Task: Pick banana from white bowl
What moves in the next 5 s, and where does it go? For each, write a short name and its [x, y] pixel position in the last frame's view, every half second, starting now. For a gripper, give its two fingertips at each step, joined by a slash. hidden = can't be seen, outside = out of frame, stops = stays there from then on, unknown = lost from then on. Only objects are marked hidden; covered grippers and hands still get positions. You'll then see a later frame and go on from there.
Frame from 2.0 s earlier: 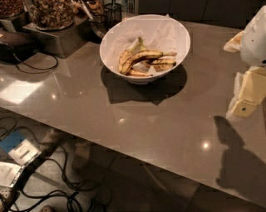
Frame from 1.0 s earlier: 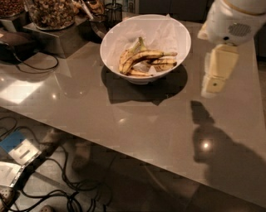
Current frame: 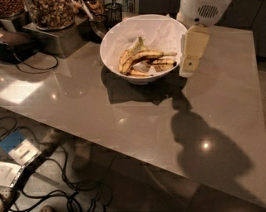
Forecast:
robot gripper: [185, 75]/[178, 22] [176, 65]/[169, 20] [166, 55]/[160, 19] [157, 46]/[153, 16] [150, 41]/[147, 13] [147, 43]/[144, 18] [143, 44]/[140, 23] [141, 44]/[138, 25] [140, 46]/[137, 29] [139, 51]/[136, 34] [142, 56]/[138, 39]

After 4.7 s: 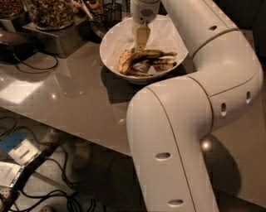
brown-spotted banana: [143, 58] [143, 58] [143, 58] [143, 58] [143, 58] [143, 58] [144, 57] [146, 55] [149, 53] [152, 53] [154, 52]
robot gripper: [139, 53]/[136, 36] [143, 58]/[139, 40] [145, 61]/[141, 43] [146, 64]/[142, 46] [146, 66]/[143, 48] [146, 63]/[143, 51] [146, 61]/[144, 52] [148, 59]/[146, 49] [153, 55]/[150, 45] [155, 56]/[152, 45] [158, 54]/[155, 43]

